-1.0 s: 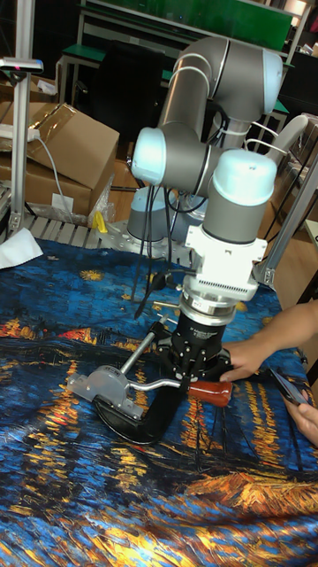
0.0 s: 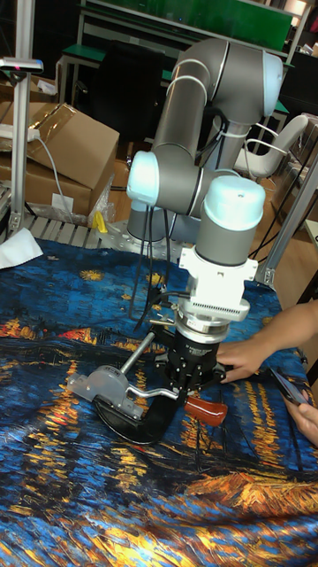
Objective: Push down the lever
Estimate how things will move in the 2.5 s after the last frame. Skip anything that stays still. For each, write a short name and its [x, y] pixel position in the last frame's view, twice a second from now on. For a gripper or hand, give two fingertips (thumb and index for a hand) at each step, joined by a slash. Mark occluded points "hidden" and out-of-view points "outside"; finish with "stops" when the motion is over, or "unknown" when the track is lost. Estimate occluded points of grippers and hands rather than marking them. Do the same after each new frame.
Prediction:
black robot gripper: [178, 405]/[182, 406] [177, 404]/[181, 405] [175, 403]/[179, 404] [173, 369]/[178, 370] [170, 347]/[174, 348] [166, 326]/[171, 327]
hand on the left: [220, 381]/[203, 359] [221, 380]/[204, 359] [222, 378]/[207, 360] [279, 357]/[288, 377] [280, 363]/[280, 376] [281, 368]/[272, 376]

